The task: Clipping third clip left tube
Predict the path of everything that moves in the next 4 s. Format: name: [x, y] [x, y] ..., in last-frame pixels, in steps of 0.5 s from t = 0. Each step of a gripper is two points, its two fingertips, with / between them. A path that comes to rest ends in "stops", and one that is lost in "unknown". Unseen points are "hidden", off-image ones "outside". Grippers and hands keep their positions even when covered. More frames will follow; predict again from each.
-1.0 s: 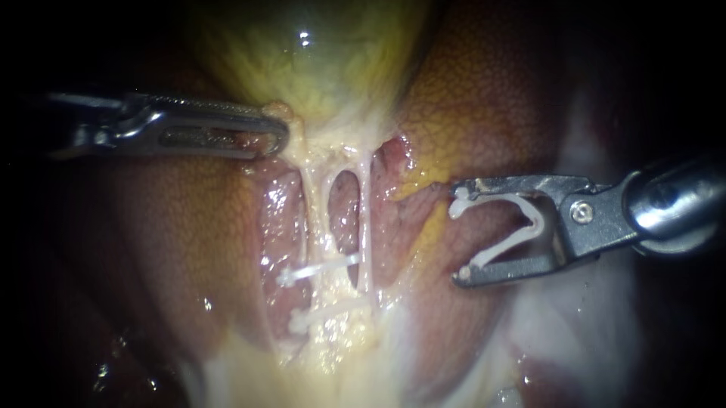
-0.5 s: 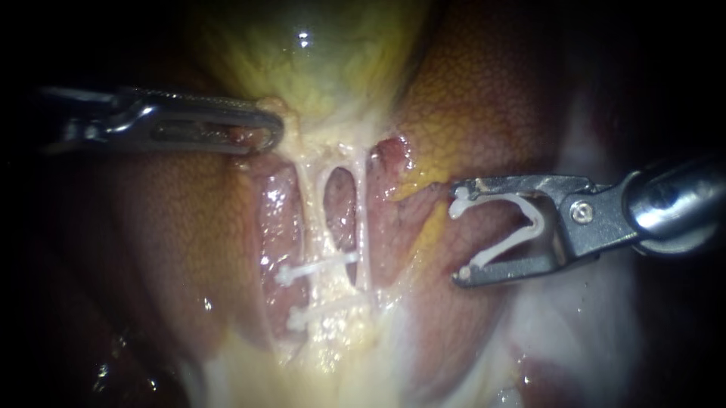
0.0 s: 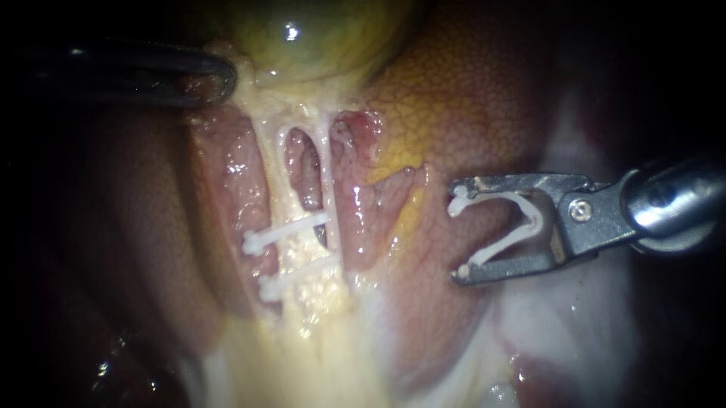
white surgical clip: [499, 226] [468, 221] [429, 212] [389, 203] [360, 202] [350, 204] [337, 209] [312, 213] [286, 194]
thick cream-coloured tissue tube: [288, 204] [294, 210] [296, 212] stops
left gripper: [235, 75]/[231, 88] [244, 86]/[240, 100] [247, 88]/[244, 102] [251, 90]/[247, 104] [255, 93]/[252, 107] stops
right gripper: [450, 188]/[453, 275] [419, 182]/[423, 272] [380, 178]/[386, 262] [342, 173]/[349, 252] [313, 172]/[322, 245] [307, 179]/[317, 248] [296, 187]/[308, 256] [266, 190]/[285, 260] [234, 170]/[257, 238]

